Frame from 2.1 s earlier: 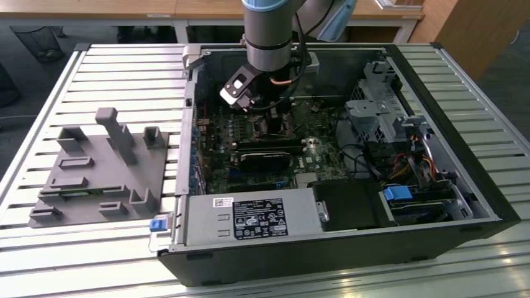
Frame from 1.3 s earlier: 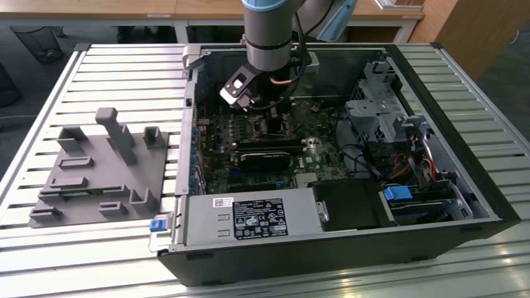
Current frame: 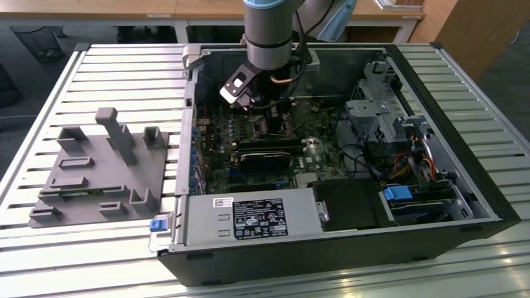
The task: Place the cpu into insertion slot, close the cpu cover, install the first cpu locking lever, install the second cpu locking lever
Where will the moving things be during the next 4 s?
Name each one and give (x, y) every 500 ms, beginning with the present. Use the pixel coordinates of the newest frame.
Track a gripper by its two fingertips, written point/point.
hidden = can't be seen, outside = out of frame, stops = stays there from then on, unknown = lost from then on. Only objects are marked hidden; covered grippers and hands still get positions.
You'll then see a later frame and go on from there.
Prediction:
gripper: (272, 139)/(269, 122) (272, 138)/(269, 121) (272, 136)/(270, 124) (272, 132)/(271, 127) (272, 129)/(272, 129) stops

